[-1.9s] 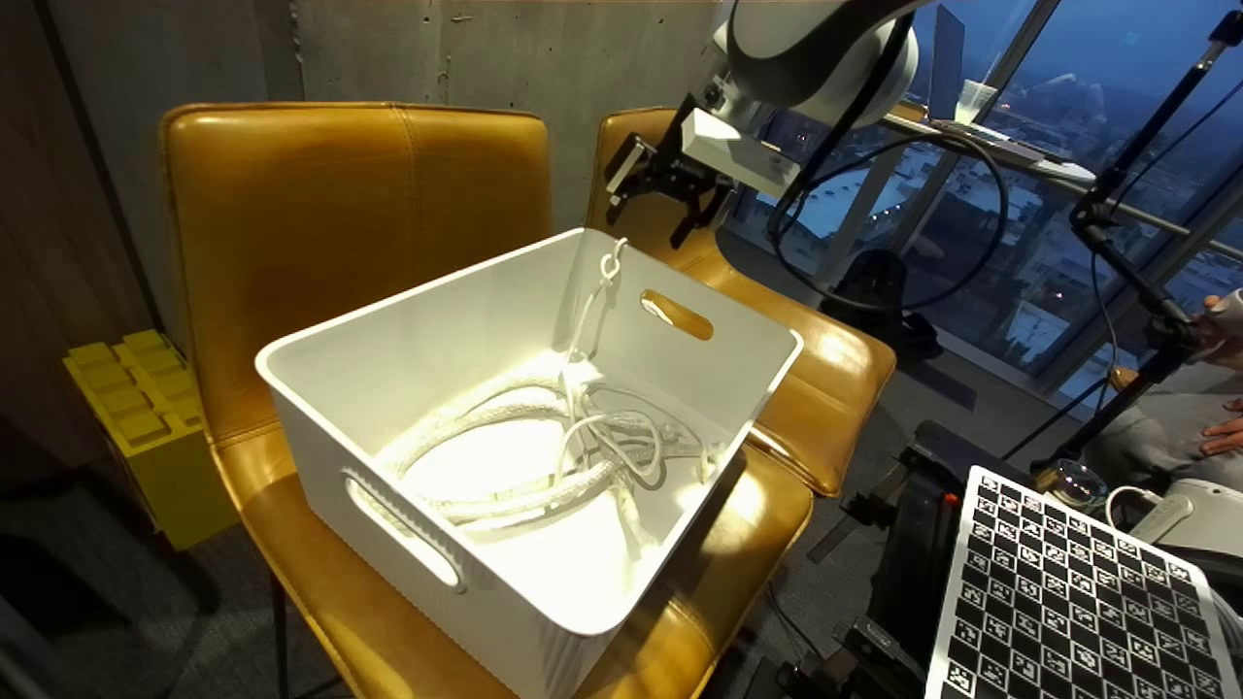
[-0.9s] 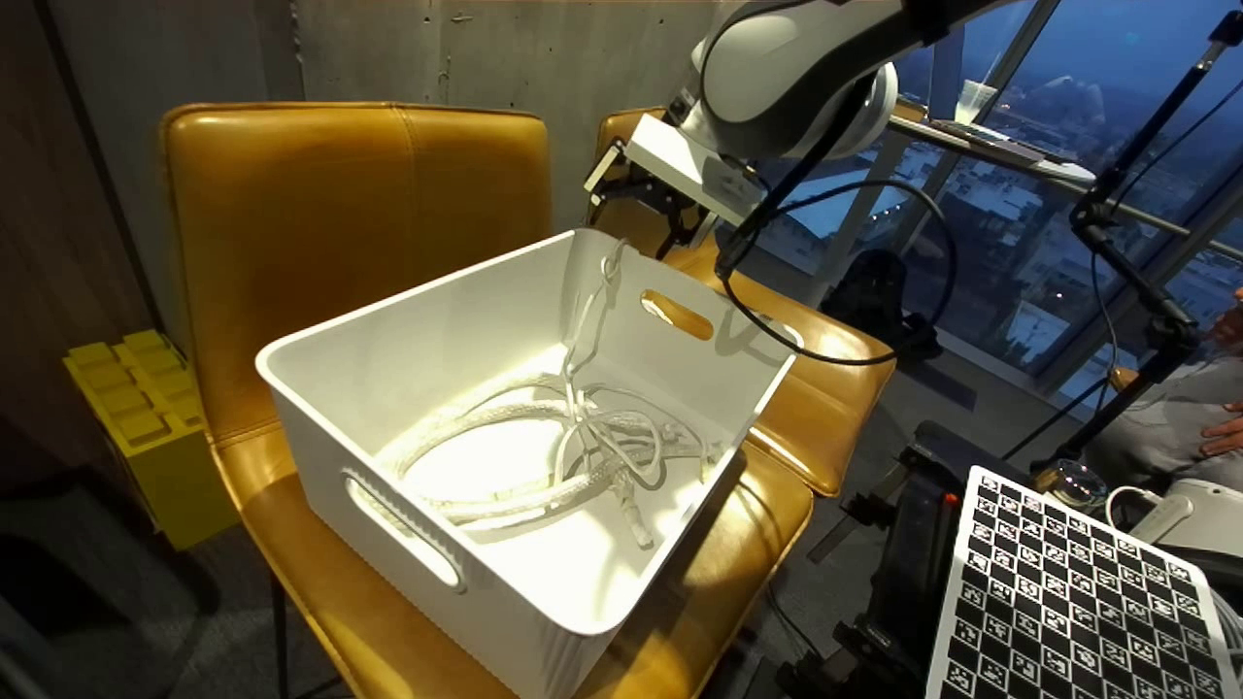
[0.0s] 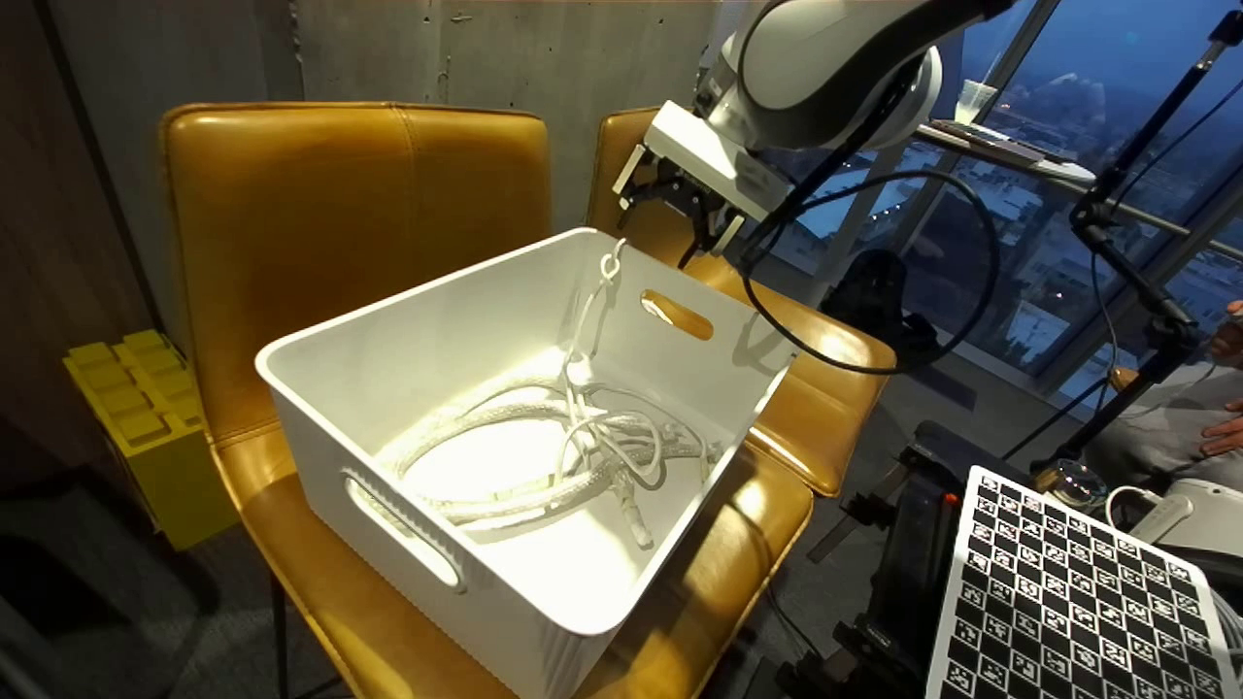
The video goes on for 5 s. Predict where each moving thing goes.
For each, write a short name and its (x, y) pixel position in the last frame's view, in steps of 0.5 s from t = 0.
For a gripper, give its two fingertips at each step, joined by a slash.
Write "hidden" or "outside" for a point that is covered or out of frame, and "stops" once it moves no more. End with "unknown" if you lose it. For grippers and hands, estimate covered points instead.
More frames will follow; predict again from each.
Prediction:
long white knotted rope: (606, 326) (606, 326) (610, 326) (614, 328) (610, 328) (608, 327) (606, 327) (604, 326) (607, 323) (619, 314) (656, 310)
gripper: (679, 263)/(624, 228) (681, 280)/(624, 246) (671, 295)/(630, 271) (651, 295)/(639, 289) (660, 298)/(619, 275) (659, 313)/(604, 282) (650, 332)/(600, 305) (634, 341)/(611, 330) (623, 336)/(621, 336) (651, 293)/(649, 292) (711, 226)/(709, 225)

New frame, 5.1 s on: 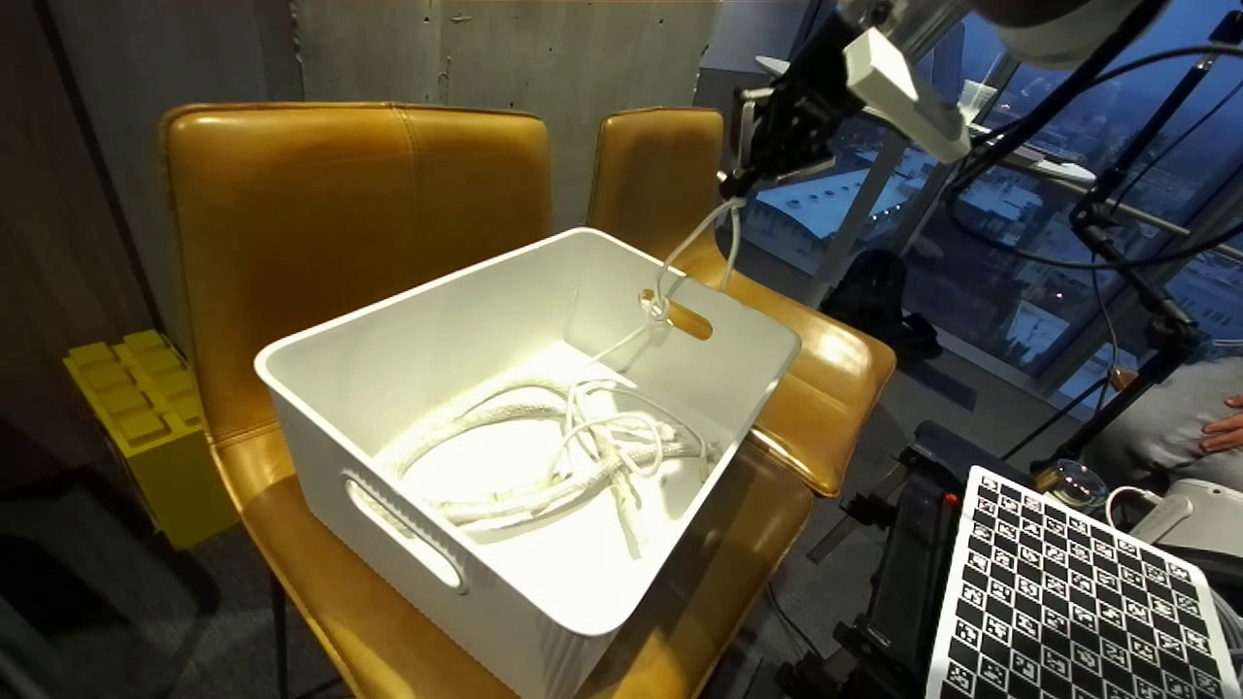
long white knotted rope: (666, 309) (679, 248) (656, 272) (620, 415) stops
gripper: (728, 197)/(725, 196) (772, 0)/outside (722, 97)/(720, 94) (735, 167)/(705, 143) (815, 193)/(771, 163) (785, 234)/(744, 222) (740, 264)/(701, 267) (716, 275)/(679, 284) (703, 298)/(666, 311) (694, 309)/(657, 321) (694, 303)/(657, 317)

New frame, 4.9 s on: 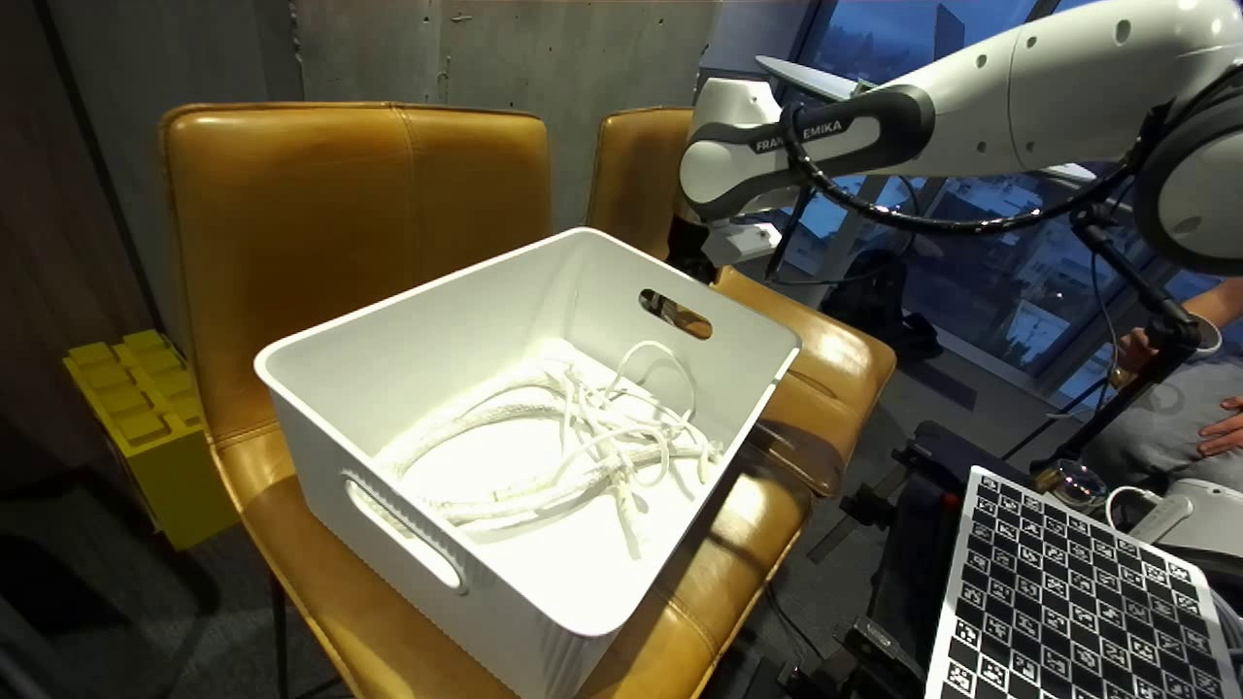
white rope: (670, 320) (670, 320) (670, 320) (670, 320) (670, 320) (670, 320) (670, 320) (674, 311) (686, 250) (688, 225) (689, 206)
gripper: (693, 304)/(656, 318) (706, 293)/(669, 308) (714, 290)/(678, 306) (703, 285)/(667, 302) (698, 298)/(662, 315) (699, 308)/(669, 323) (696, 313)/(687, 317) (696, 289)/(694, 290) (688, 169)/(687, 169) (716, 60)/(714, 60) outside

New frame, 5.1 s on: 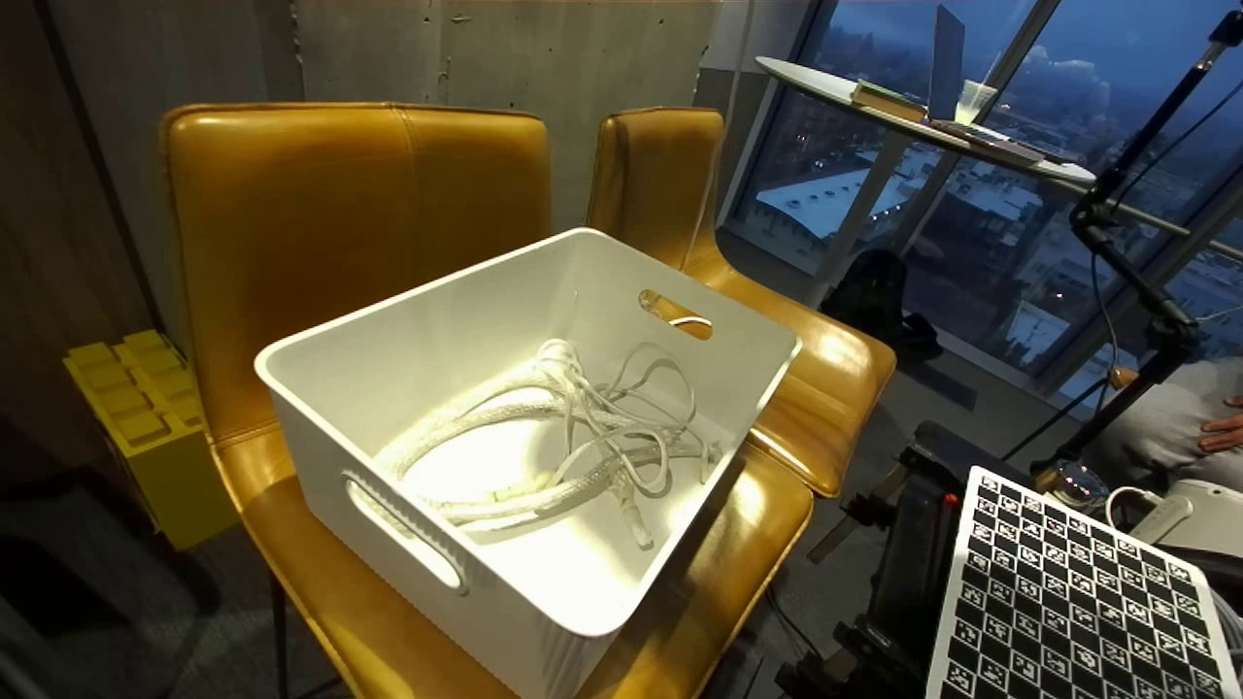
white rope: (689, 204) (682, 177) (675, 149) (667, 155) (658, 249) (581, 407) (571, 415) stops
gripper: outside outside outside outside outside (783, 136)/(741, 151) (842, 169)/(801, 182) (805, 211)/(770, 219) (767, 257)/(733, 267) (763, 285)/(729, 296) (764, 296)/(730, 307)

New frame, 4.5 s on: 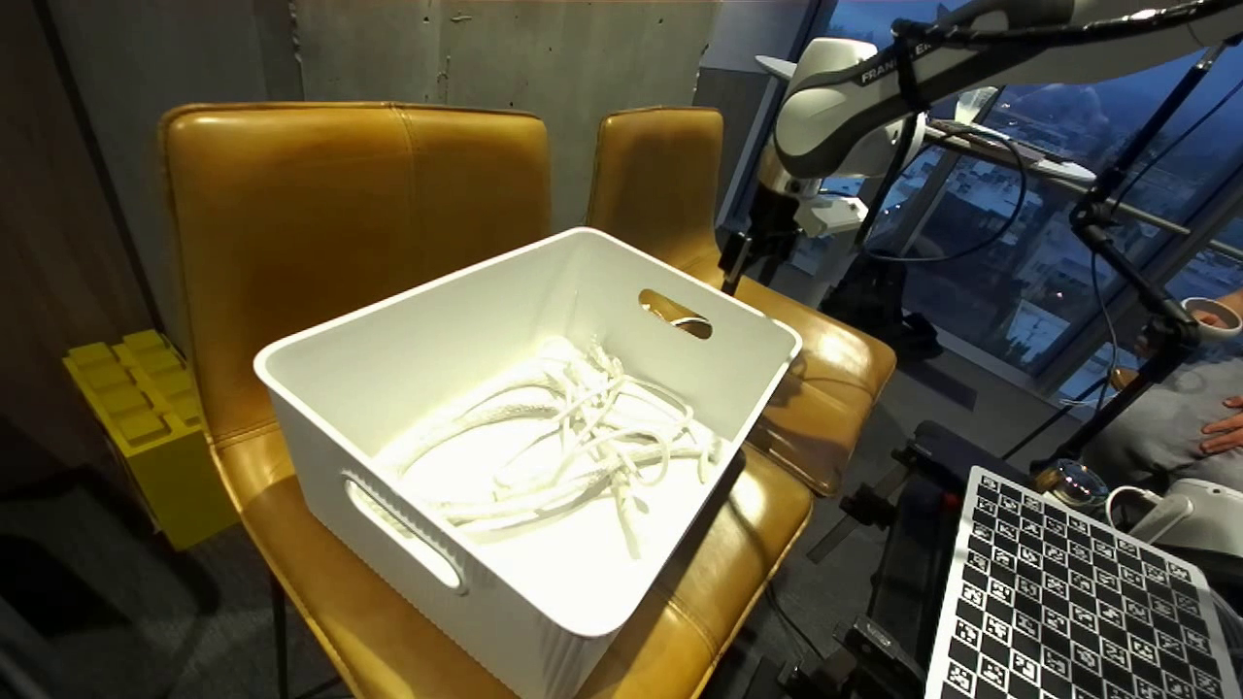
short white frayed rope: (693, 334) (693, 334) (693, 334) (693, 333) (693, 327) (692, 321) (688, 300) (673, 237) (653, 185) (668, 222) (694, 299)
gripper: (763, 284)/(729, 295) (764, 295)/(730, 306) (752, 309)/(717, 320) (740, 322)/(705, 334) (731, 323)/(711, 329) (728, 322)/(723, 323) (718, 294)/(713, 295) (701, 209)/(696, 210) (700, 143)/(694, 144) (722, 156)/(714, 158) (757, 252)/(749, 256)

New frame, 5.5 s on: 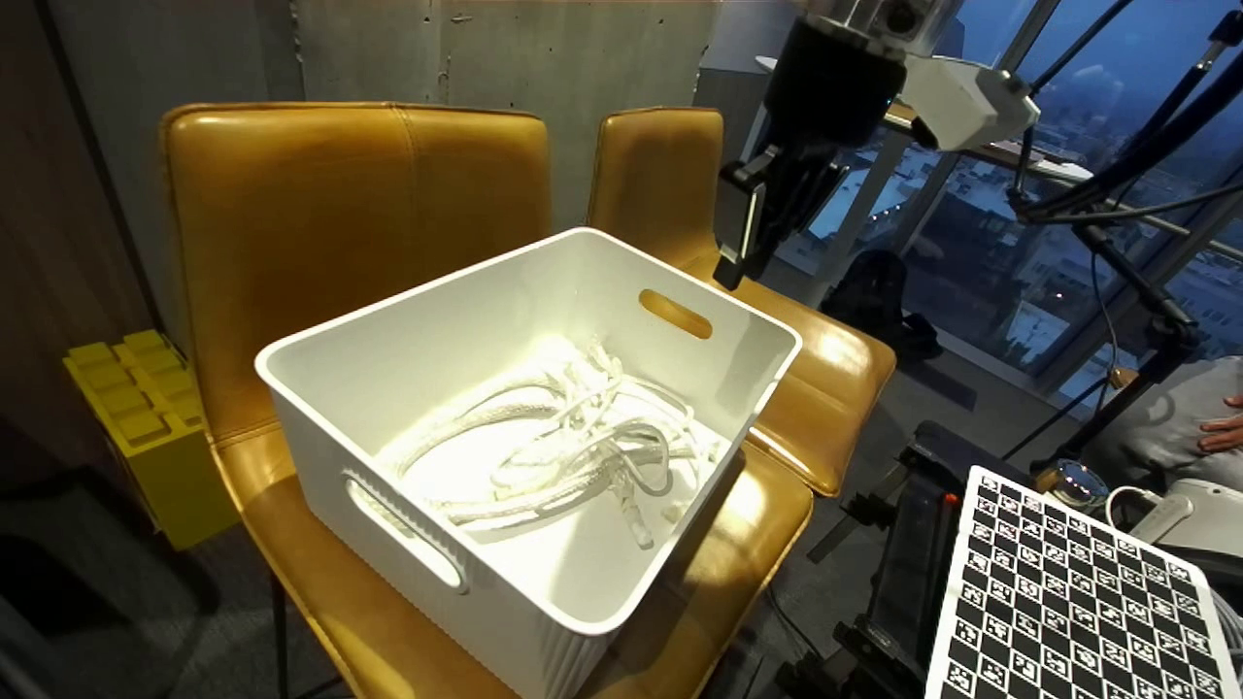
gripper: (746, 274)/(726, 282) (781, 270)/(734, 289) (843, 258)/(797, 271) (917, 260)/(877, 271) stops

